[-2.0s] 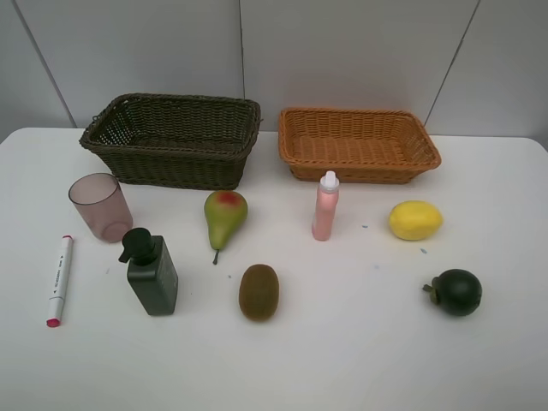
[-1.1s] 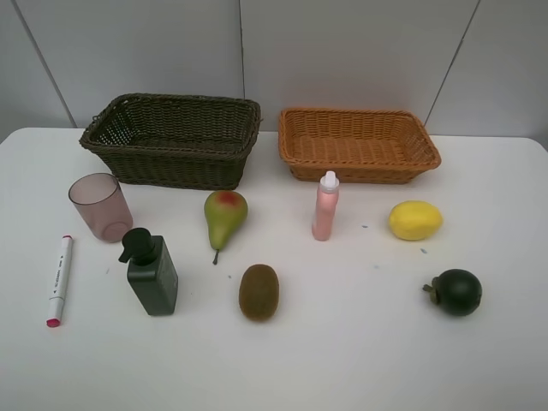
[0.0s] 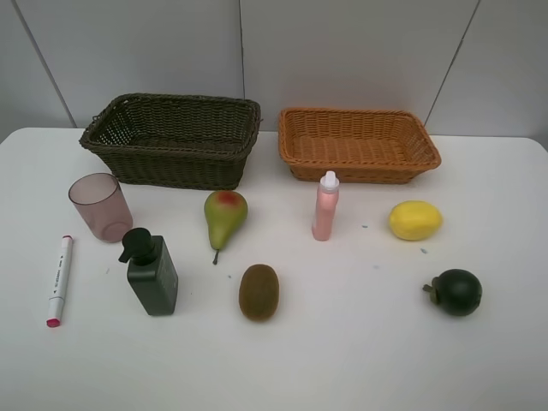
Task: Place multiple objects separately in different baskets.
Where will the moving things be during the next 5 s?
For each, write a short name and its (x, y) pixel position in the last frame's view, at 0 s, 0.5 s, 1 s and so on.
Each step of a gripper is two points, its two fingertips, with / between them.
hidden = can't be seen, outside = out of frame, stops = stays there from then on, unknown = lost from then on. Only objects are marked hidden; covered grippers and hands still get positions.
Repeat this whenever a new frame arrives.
dark green mangosteen: (456, 292) (456, 292) (456, 292) (456, 292) (456, 292) (456, 292) (455, 292) (457, 245) (449, 167) (417, 127) (396, 129)
black robot gripper: outside (529, 203)/(546, 202) (470, 235)/(542, 235) (438, 276)/(504, 276) (431, 292)/(495, 293) (426, 303)/(487, 303) (427, 304)/(481, 304) (431, 257)/(483, 259) (425, 177)/(475, 179) (397, 134)/(439, 136) (378, 136)/(415, 136)

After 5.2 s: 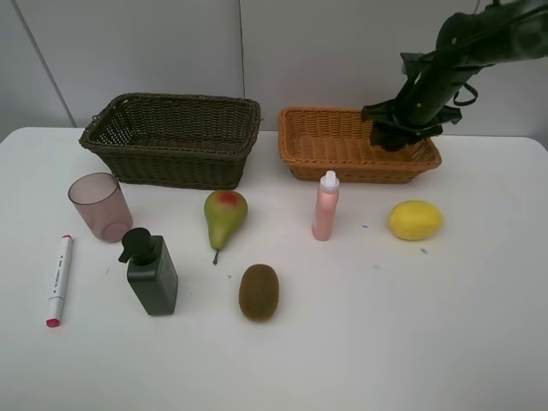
yellow lemon: (415, 220) (415, 220) (415, 220) (415, 220) (415, 220) (415, 220) (415, 220) (414, 219) (431, 240) (449, 268) (448, 267)
black robot gripper: (373, 145)/(409, 145) (372, 153)/(408, 153) (365, 153)/(414, 152) (378, 133)/(432, 133) (392, 131)/(452, 131) (398, 167)/(461, 168) (388, 206)/(448, 209) (383, 220)/(442, 221) (381, 229)/(438, 230) (382, 231)/(439, 232) (395, 232)/(453, 231)

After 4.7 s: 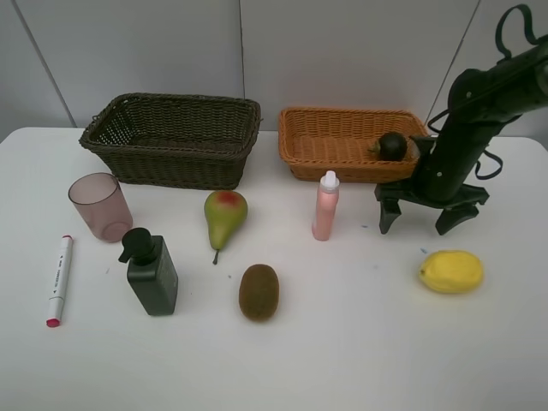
yellow lemon: (451, 271) (446, 265) (441, 265) (436, 266) (434, 266) (435, 265) (435, 265) (433, 211) (432, 140) (400, 101) (364, 110)
black robot gripper: (384, 233)/(440, 234) (401, 233)/(460, 231) (403, 247)/(465, 246) (405, 260)/(469, 261) (405, 270)/(471, 272) (405, 276)/(469, 280) (408, 274)/(462, 277) (406, 219)/(457, 224) (403, 148)/(453, 154) (374, 107)/(420, 112) (342, 116)/(382, 119)

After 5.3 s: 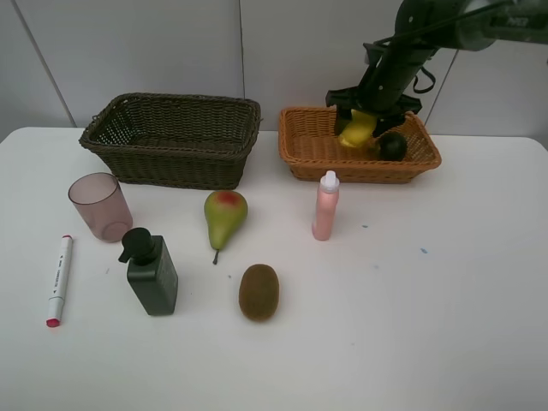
black robot gripper: (337, 134)/(375, 136) (337, 141)/(376, 143) (336, 142)/(380, 143) (335, 143)/(384, 143) (328, 119)/(382, 119) (295, 120)/(358, 125) (278, 148)/(345, 148) (280, 158)/(350, 156) (293, 177)/(362, 176) (295, 194)/(361, 193) (294, 206)/(358, 205)

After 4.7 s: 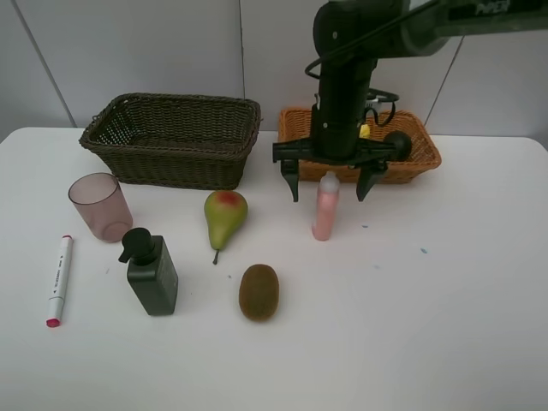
pink bottle with white cap: (325, 206) (325, 206) (325, 206) (325, 206) (326, 208) (326, 155) (279, 81) (233, 82) (216, 121) (213, 132) (218, 145)
black robot gripper: (295, 201)/(360, 200) (294, 208)/(357, 208) (293, 213)/(354, 214) (294, 214)/(352, 215) (309, 215)/(341, 216) (311, 160)/(338, 161) (264, 81)/(296, 83) (221, 80)/(251, 80) (203, 121)/(230, 122) (200, 133)/(226, 135) (191, 133)/(236, 132)

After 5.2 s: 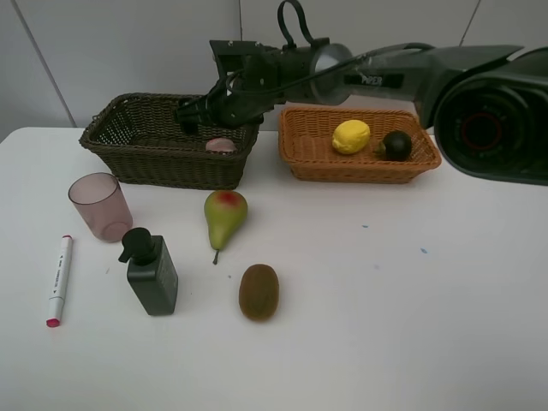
black robot gripper: (188, 133)/(241, 131) (186, 122)/(242, 119) (208, 88)/(271, 78) (236, 151)/(306, 146) (264, 214)/(340, 215) (251, 254)/(329, 255) (225, 287)/(302, 287) (219, 299)/(295, 297) (212, 302)/(287, 299) (214, 309)/(287, 306) (217, 312)/(288, 309)

